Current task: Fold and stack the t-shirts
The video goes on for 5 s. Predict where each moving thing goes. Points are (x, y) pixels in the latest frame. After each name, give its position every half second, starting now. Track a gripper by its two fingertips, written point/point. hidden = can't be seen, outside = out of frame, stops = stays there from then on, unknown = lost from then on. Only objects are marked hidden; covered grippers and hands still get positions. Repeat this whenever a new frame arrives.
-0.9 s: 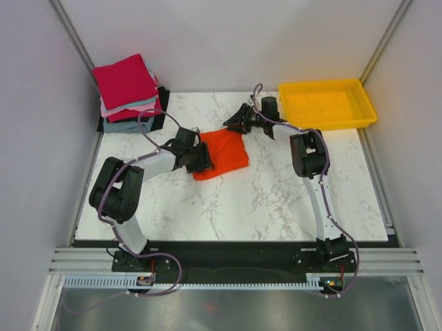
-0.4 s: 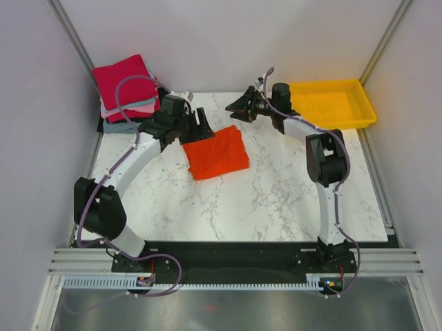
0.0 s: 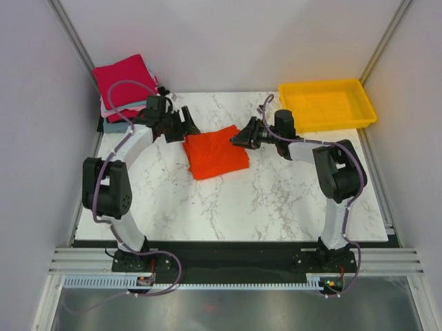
folded orange t-shirt: (217, 152) (217, 152) (217, 152) (220, 151) (209, 140) (173, 109) (163, 95) (149, 83) (142, 72) (137, 67) (135, 74)
robot's left gripper: (184, 138)/(200, 133) (179, 149)/(194, 142) (187, 145)/(199, 139) (204, 145)/(204, 145) (198, 127)/(198, 127) (172, 96)/(172, 96) (157, 77)/(157, 77) (142, 66)/(142, 66) (134, 53)/(134, 53) (126, 51)/(126, 51) (126, 58)/(126, 58)
robot's right gripper: (231, 140)/(234, 143) (235, 158)/(240, 161) (237, 161)/(241, 164) (240, 160)/(244, 163) (249, 176)/(256, 179) (248, 189)/(255, 190) (246, 187)/(253, 188) stops

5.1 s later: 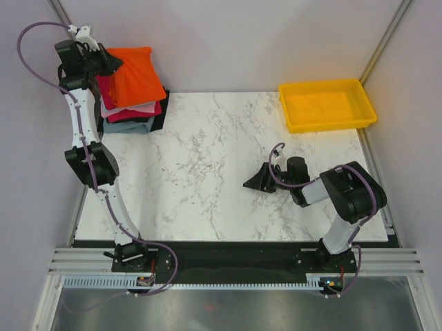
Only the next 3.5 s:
robot's left gripper: (121, 62)/(121, 62) (114, 61)/(114, 61) (100, 66)/(113, 64) (78, 76)/(92, 70) (105, 52)/(118, 49) (118, 77)/(130, 73) (110, 73)/(128, 67) (102, 76)/(123, 69)

